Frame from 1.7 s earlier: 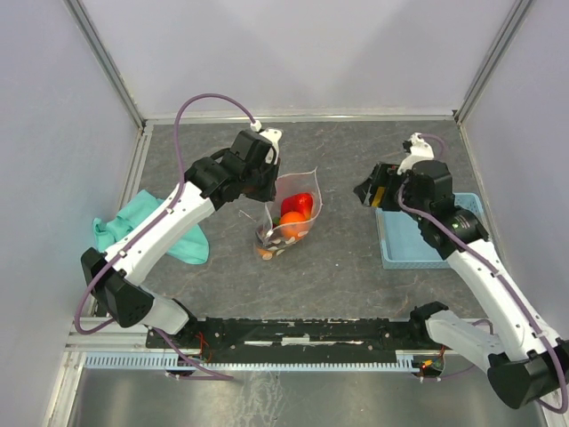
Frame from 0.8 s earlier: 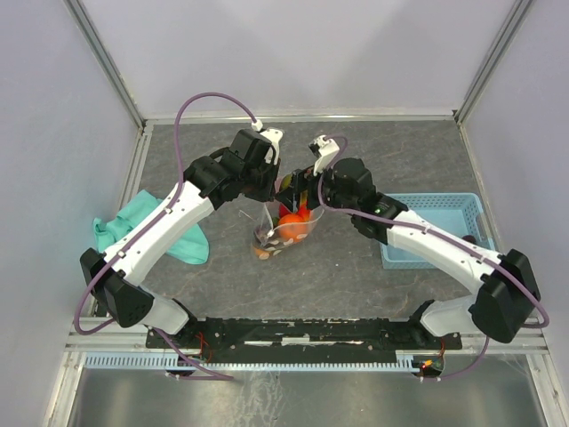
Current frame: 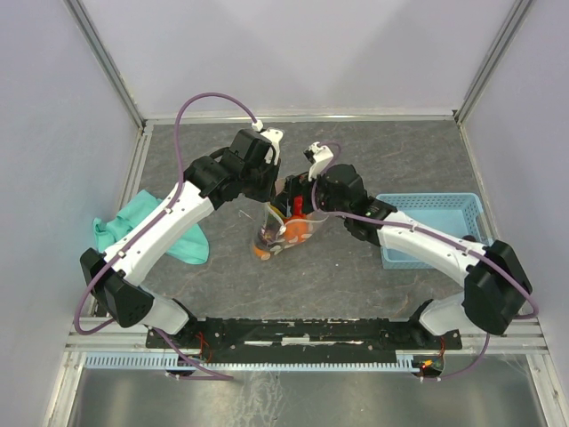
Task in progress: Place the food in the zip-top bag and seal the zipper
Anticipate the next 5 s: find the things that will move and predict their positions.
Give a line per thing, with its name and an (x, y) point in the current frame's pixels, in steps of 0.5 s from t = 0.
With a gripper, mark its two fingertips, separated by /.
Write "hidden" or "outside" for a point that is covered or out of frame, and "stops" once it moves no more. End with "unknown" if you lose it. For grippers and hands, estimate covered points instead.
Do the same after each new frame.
robot's right gripper: (273, 200)/(295, 190) (297, 193)/(324, 183) (352, 200)/(384, 199) (402, 218)/(433, 229) (438, 230)/(463, 249) (456, 236)/(470, 255) (459, 238)/(469, 256) (459, 241)/(467, 254) (457, 233)/(466, 245) (437, 216)/(450, 226) (395, 194)/(410, 200)

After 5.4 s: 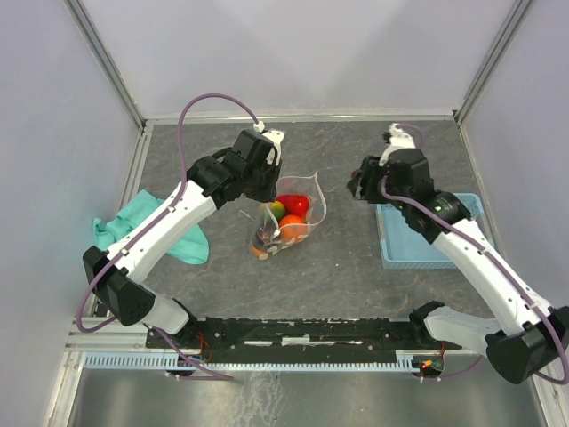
clear polka-dot zip-top bag: (288, 215) (288, 216) (288, 216) (288, 216) (288, 216) (296, 217) (318, 216) (331, 216) stops
green-yellow mango: (276, 211) (276, 211) (275, 211) (275, 212) (275, 212) (283, 211) (311, 210) (329, 210) stops
dark red apple: (357, 178) (310, 187) (288, 202) (285, 210) (287, 209) (296, 208) (322, 206) (341, 206) stops
red bell pepper: (293, 206) (293, 206) (294, 206) (295, 206) (296, 206) (305, 206) (334, 211) (356, 221) stops
orange fruit: (292, 228) (292, 228) (293, 228) (293, 228) (294, 229) (302, 228) (324, 229) (337, 232) stops
dark purple fruit: (264, 238) (264, 238) (264, 238) (264, 238) (265, 238) (274, 237) (297, 232) (310, 227) stops
robot's left gripper: (276, 194)/(276, 194) (276, 195)/(276, 195) (276, 195)/(276, 195) (277, 195)/(277, 195) (277, 195)/(277, 195) (285, 196)/(285, 196) (306, 190)/(307, 190) (277, 191)/(296, 200) (272, 212)/(292, 225) (285, 215)/(300, 229) (295, 213)/(305, 228)
robot's right gripper: (349, 184)/(364, 185) (293, 196)/(306, 191) (282, 197)/(301, 188) (298, 193)/(317, 186) (318, 201)/(329, 199) (325, 203)/(325, 203) (345, 202)/(345, 202) (353, 201)/(353, 201) (353, 203)/(353, 203) (354, 206)/(354, 206) (350, 208)/(350, 208)

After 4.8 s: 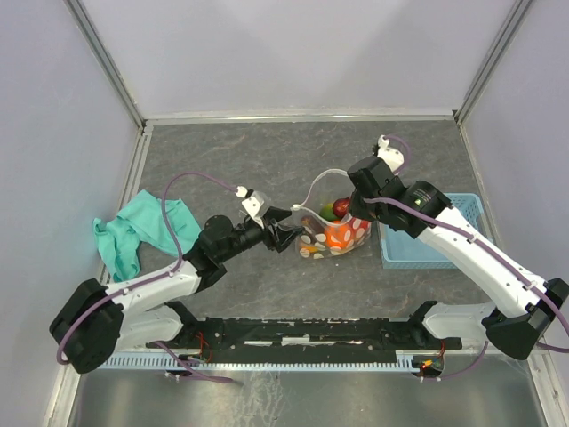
clear polka-dot zip-top bag: (332, 216) (332, 217) (327, 220) (322, 223) (320, 224) (317, 225) (316, 227) (320, 230) (322, 230) (322, 228) (321, 224)
green-yellow mango: (330, 213) (329, 213) (324, 215) (319, 216) (315, 217) (312, 217) (313, 217) (316, 219) stops
dark red apple: (341, 208) (341, 208) (336, 211) (331, 214) (329, 215) (326, 216) (326, 216) (331, 218) stops
red bell pepper: (357, 224) (357, 226) (353, 226) (349, 227) (346, 228) stops
orange fruit: (338, 236) (336, 237) (332, 238) (328, 239) (325, 240) stops
dark purple fruit: (311, 228) (310, 229) (304, 232) (298, 235) (295, 235) (291, 235) (291, 234) (295, 233) (297, 235) (297, 233) (297, 230)
robot's left gripper: (292, 212)/(304, 226) (301, 215)/(307, 226) (302, 218)/(302, 218) (290, 222)/(290, 222) (282, 225)/(282, 225) (281, 226)/(281, 226) (278, 224)/(278, 224) (273, 222)/(273, 222) (274, 213)/(282, 226) (281, 218)/(284, 223) (281, 221)/(281, 221)
robot's right gripper: (351, 206)/(351, 206) (349, 210)/(349, 210) (351, 210)/(351, 210) (346, 205)/(367, 201) (362, 213)/(384, 192) (349, 211)/(361, 190) (356, 205)/(356, 205) (364, 211)/(364, 211) (362, 213)/(362, 213) (361, 212)/(361, 212) (361, 210)/(363, 206)

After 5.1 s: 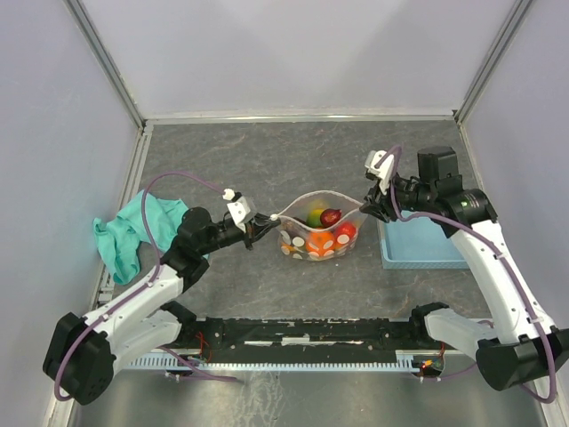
clear polka-dot zip-top bag: (319, 225) (319, 227) (318, 229) (318, 231) (318, 232) (318, 236) (317, 240) (315, 238) (312, 234) (310, 231) (303, 200)
green-yellow mango: (317, 218) hidden hidden hidden hidden hidden (316, 228) (316, 225) (314, 223) (310, 222) (303, 174)
dark red apple: (330, 218) (330, 220) (330, 221) (329, 221) (329, 222) (329, 224) (331, 229) (331, 227) (328, 224) (323, 221) (315, 191)
red bell pepper: (344, 232) (344, 234) (343, 235) (342, 236) (342, 236) (341, 239) (342, 245) (340, 244) (337, 241) (333, 238) (327, 203)
orange fruit: (319, 242) (319, 243) (318, 243) (317, 244) (317, 245) (316, 245) (316, 248) (314, 246) (311, 243) (307, 240) (302, 209)
dark purple fruit: (296, 230) (294, 232) (293, 233) (292, 234) (291, 235) (291, 234) (292, 233) (293, 229) (289, 226) (284, 225) (280, 195)
robot's left gripper: (281, 221)/(281, 221) (279, 222)/(279, 222) (280, 223)/(280, 223) (280, 223)/(280, 223) (280, 224)/(280, 224) (279, 221)/(279, 221) (276, 216)/(276, 216) (272, 211)/(272, 211) (269, 209)/(269, 209) (270, 198)/(270, 198) (270, 165)/(270, 165)
robot's right gripper: (359, 209)/(363, 200) (320, 215)/(322, 196) (279, 223)/(277, 210) (271, 227)/(269, 217) (274, 222)/(274, 222) (297, 217)/(297, 217) (325, 215)/(325, 215) (347, 215)/(347, 215) (368, 220)/(368, 220) (363, 208)/(363, 208) (349, 161)/(349, 161)

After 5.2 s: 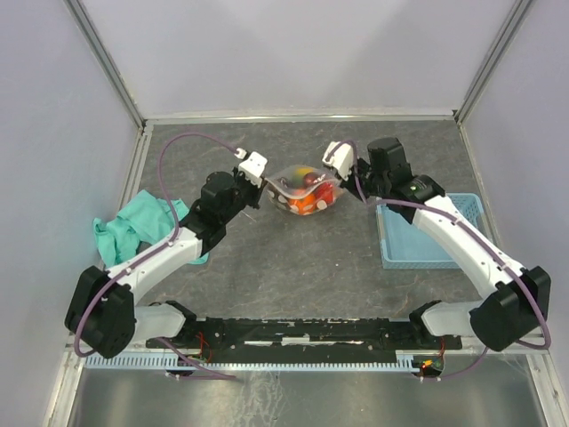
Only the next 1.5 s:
clear polka-dot zip-top bag: (303, 189) (301, 213) (298, 235) (298, 235)
green-yellow mango: (303, 174) (290, 191) (289, 201) (289, 201)
red bell pepper: (325, 191) (328, 202) (326, 211) (326, 211)
orange fruit: (301, 201) (301, 220) (298, 246) (298, 246)
dark purple fruit: (281, 188) (278, 207) (278, 225) (278, 225)
robot's left gripper: (267, 179)/(267, 179) (243, 205)/(255, 210) (188, 208)/(217, 204) (160, 217)/(189, 207)
robot's right gripper: (343, 182)/(343, 182) (339, 222)/(345, 213) (365, 208)/(390, 194) (412, 213)/(448, 217)

